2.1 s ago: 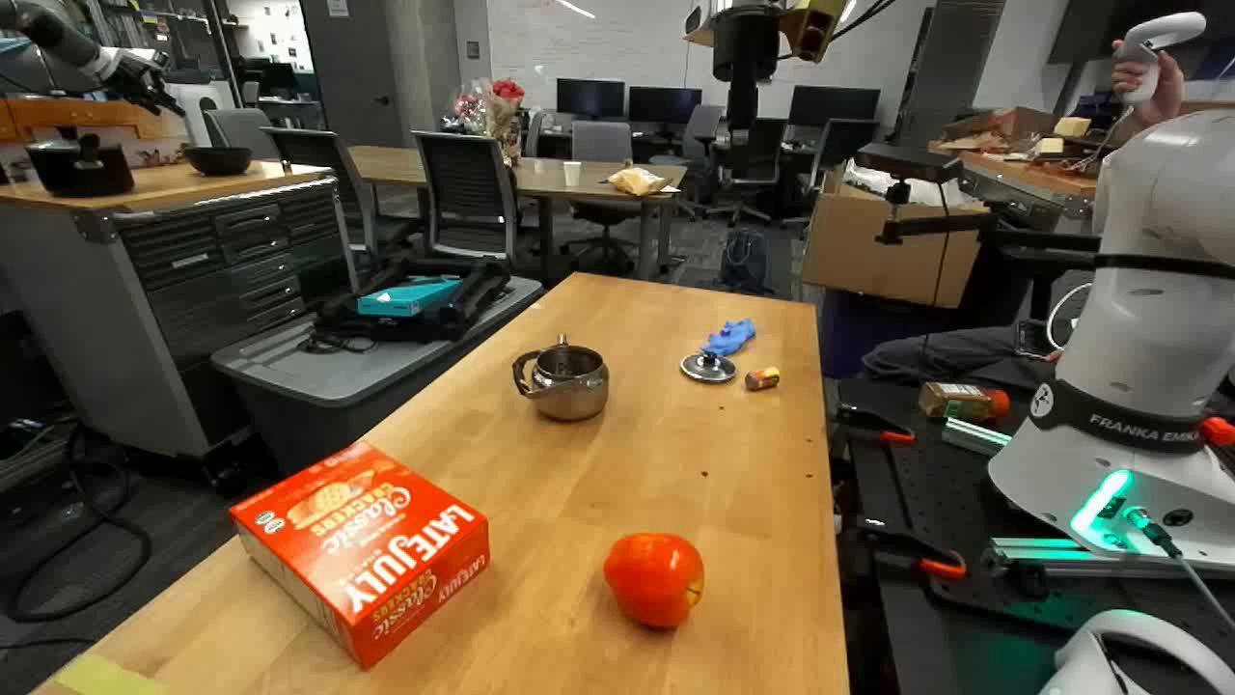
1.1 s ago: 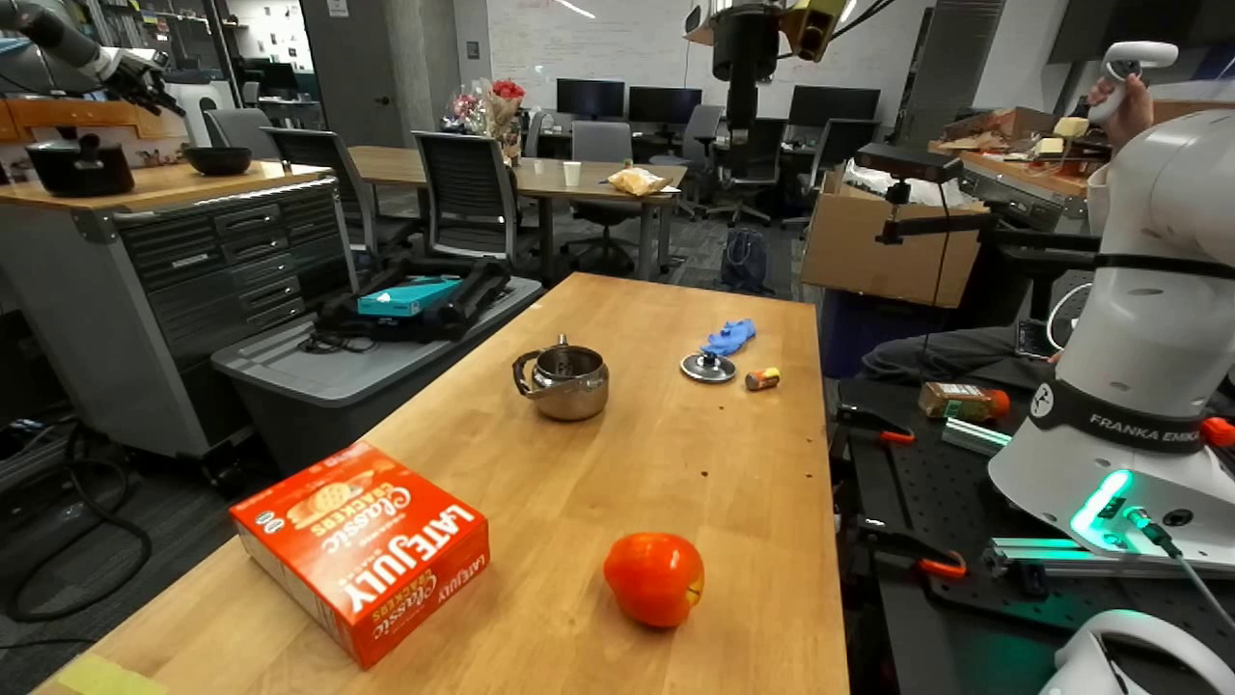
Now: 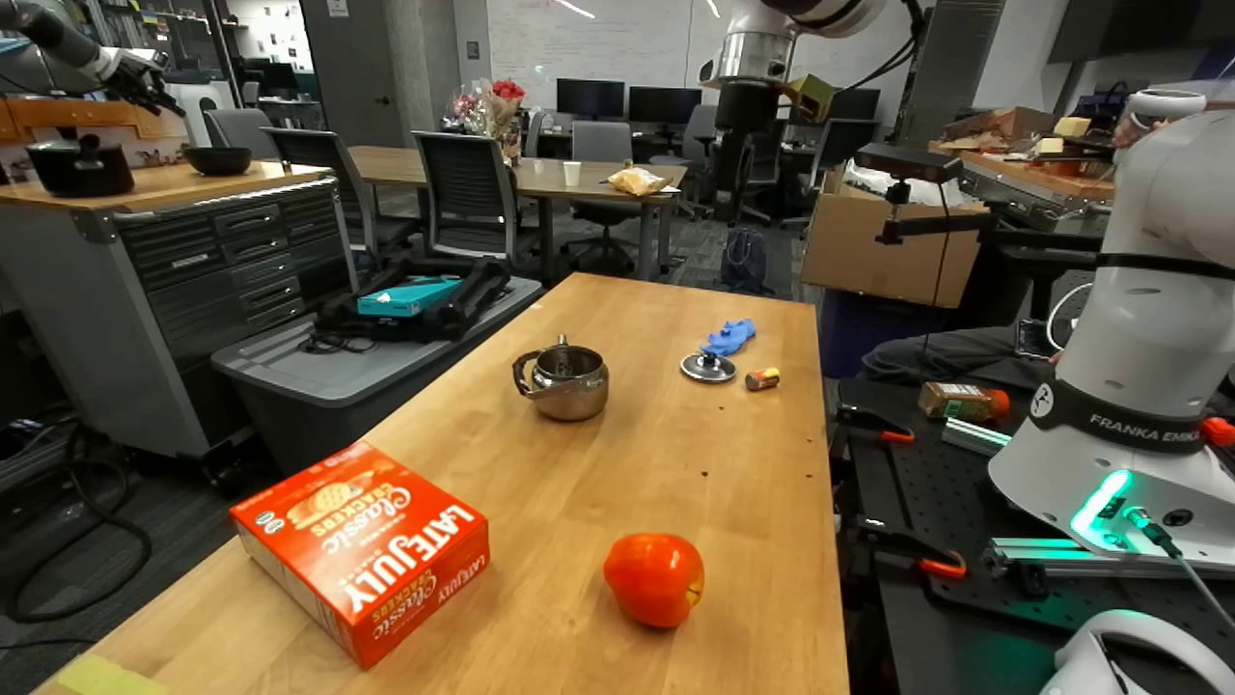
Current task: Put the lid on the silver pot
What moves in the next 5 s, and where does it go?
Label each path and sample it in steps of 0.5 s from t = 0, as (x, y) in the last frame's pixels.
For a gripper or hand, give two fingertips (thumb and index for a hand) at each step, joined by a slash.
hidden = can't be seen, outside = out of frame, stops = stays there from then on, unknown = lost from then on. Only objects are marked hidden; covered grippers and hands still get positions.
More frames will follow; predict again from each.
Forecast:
human hand: (1142, 126)/(1119, 131) outside outside (1121, 191)/(1100, 205) (1111, 208)/(1088, 218) outside outside outside outside outside outside
gripper: (730, 218)/(722, 221) (734, 242)/(728, 248) (736, 262)/(732, 270) (731, 280)/(736, 288) (721, 291)/(731, 300) (711, 302)/(722, 312) (709, 316)/(719, 326) (723, 326)/(736, 338) (723, 334)/(741, 345) (713, 337)/(732, 350) (709, 344)/(729, 358)

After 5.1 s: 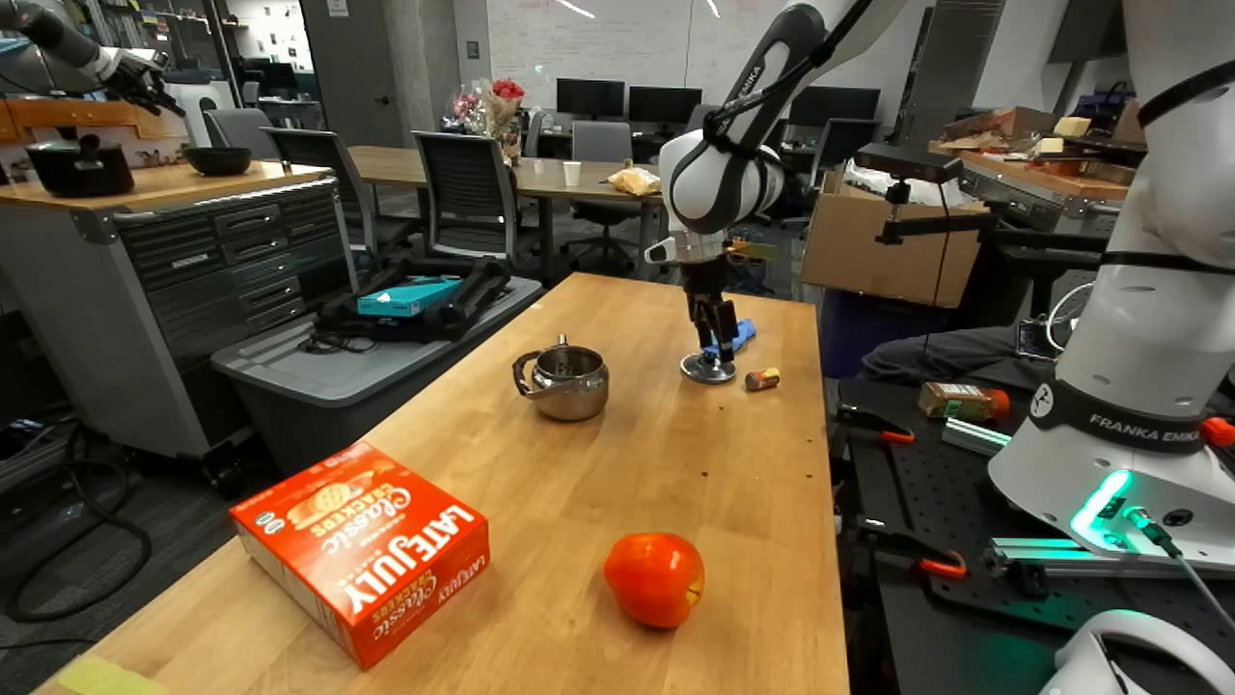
silver lid with black knob: (708, 367) (708, 369) (706, 369) (702, 353) (697, 338) (687, 324) (673, 313) (639, 301) (604, 301) (573, 304) (570, 319)
white VR controller: hidden hidden hidden hidden (1137, 157) (1121, 136) (1078, 126) (1034, 130) (1004, 150) (980, 168) (978, 176)
human hand: outside outside outside outside (1125, 161)/(1099, 167) (1104, 140)/(1075, 149) (1058, 130)/(1027, 141) (1017, 132)/(983, 142) (996, 158)/(965, 166) (980, 179)/(951, 187) (981, 187)/(952, 195)
gripper: (707, 347)/(728, 360) (709, 357)/(718, 364) (710, 358)/(716, 363) (705, 349)/(711, 353) (702, 327)/(707, 332) (692, 314)/(698, 318) (678, 302)/(683, 306) (645, 286)/(649, 290) (610, 284)/(611, 288) (580, 292)/(579, 296) (579, 307)/(576, 310)

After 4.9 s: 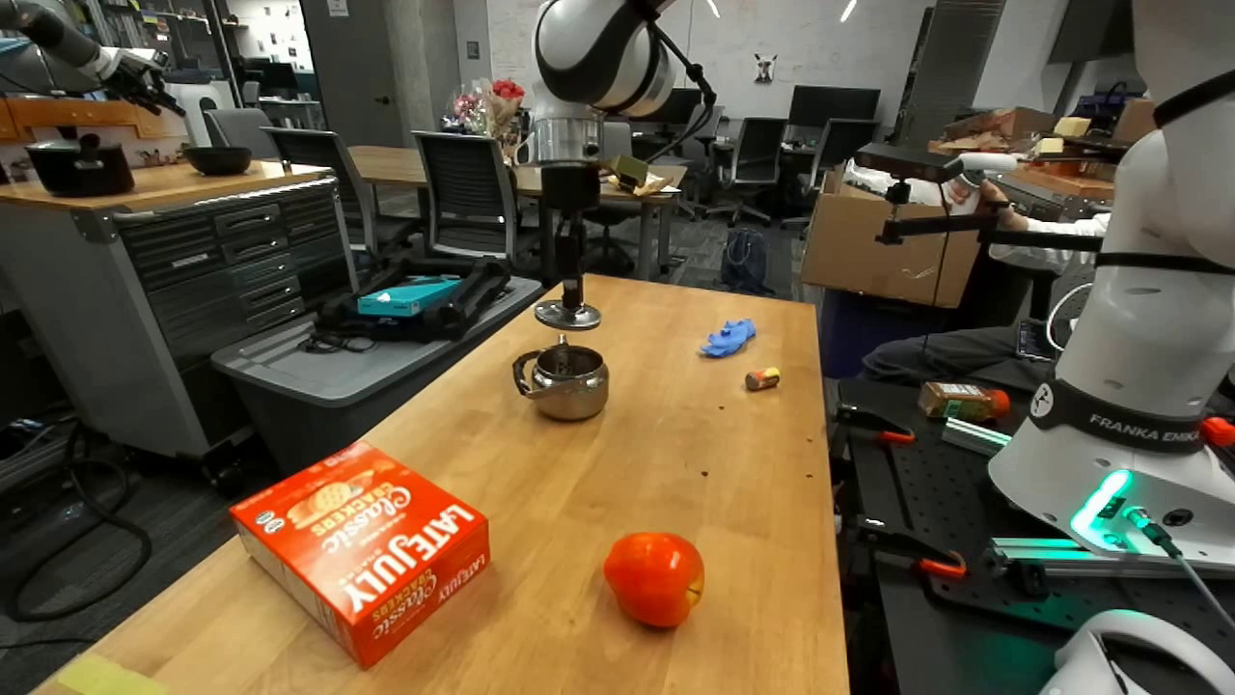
silver lid with black knob: (567, 315) (573, 327) (572, 334) (572, 337) (572, 340) (569, 340) (568, 340) (569, 340) (569, 341) (571, 348) (571, 352)
white VR controller: (978, 176) (976, 180) (981, 186) (1000, 188) (1011, 187) (1017, 171) (1033, 143) (1062, 98) (1065, 99) stops
human hand: (980, 185)/(951, 193) (981, 192)/(953, 200) (984, 198)/(957, 203) (997, 199)/(970, 201) (1005, 196)/(979, 200) (1005, 180)/(981, 188) (1017, 151)/(990, 162) (1044, 106)/(1007, 118) (1048, 106)/(1009, 118) stops
gripper: (577, 303)/(574, 306) (580, 315)/(578, 318) (581, 321)/(577, 324) (581, 325)/(577, 328) (580, 327)/(577, 331) (576, 327)/(573, 331) (576, 329)/(573, 333) (576, 329)/(573, 333) (576, 329)/(574, 333) (579, 336)/(577, 340) (580, 340)/(579, 344)

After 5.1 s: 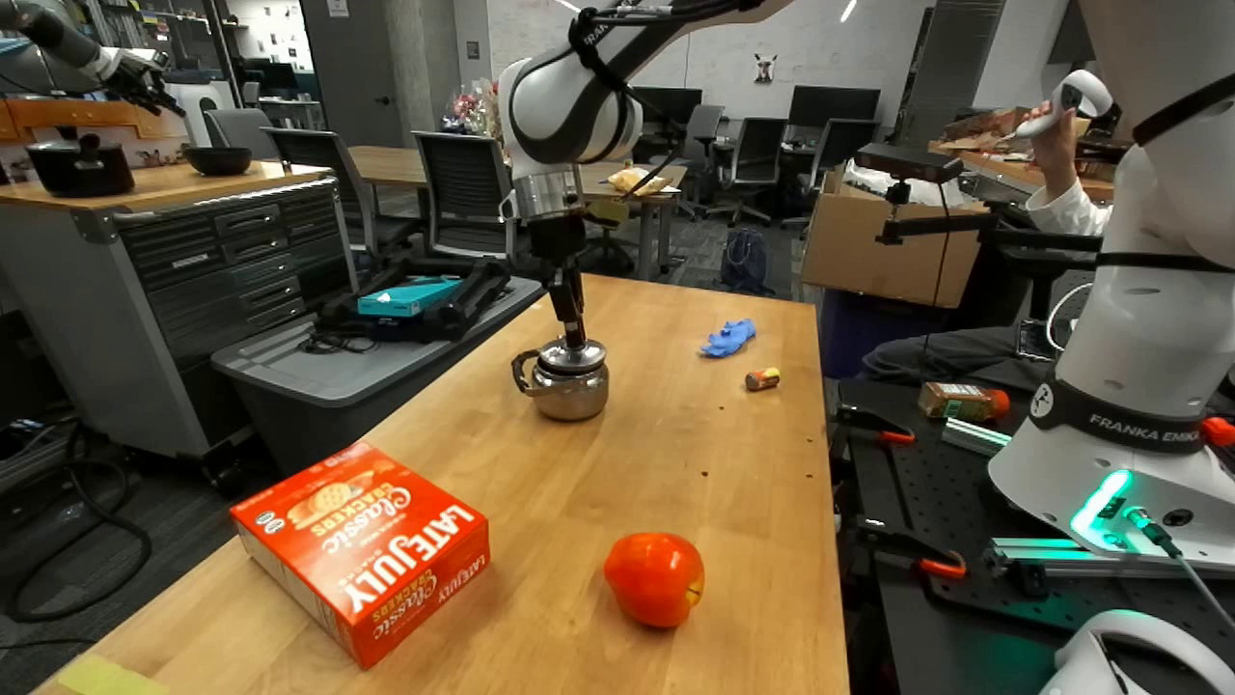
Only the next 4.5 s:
white VR controller: (1073, 100) (1081, 95) (1085, 95) (1087, 98) (1075, 130) (1080, 116) (1090, 85) (1114, 52) (1139, 33) (1152, 27)
human hand: (1056, 108)/(1019, 120) (1064, 102)/(1034, 112) (1075, 98)/(1050, 106) (1077, 102)/(1051, 112) (1062, 140)/(1028, 149) (1071, 124)/(1040, 132) (1091, 86)/(1068, 88) (1118, 53)/(1101, 50) (1142, 30)/(1122, 28) (1152, 23)/(1129, 23)
gripper: (580, 340)/(578, 345) (569, 344)/(566, 350) (570, 347)/(568, 354) (576, 349)/(574, 355) (592, 350)/(589, 356) (607, 350)/(602, 357) (607, 347)/(601, 360) (605, 347)/(603, 364) (616, 337)/(615, 360) (642, 327)/(638, 353)

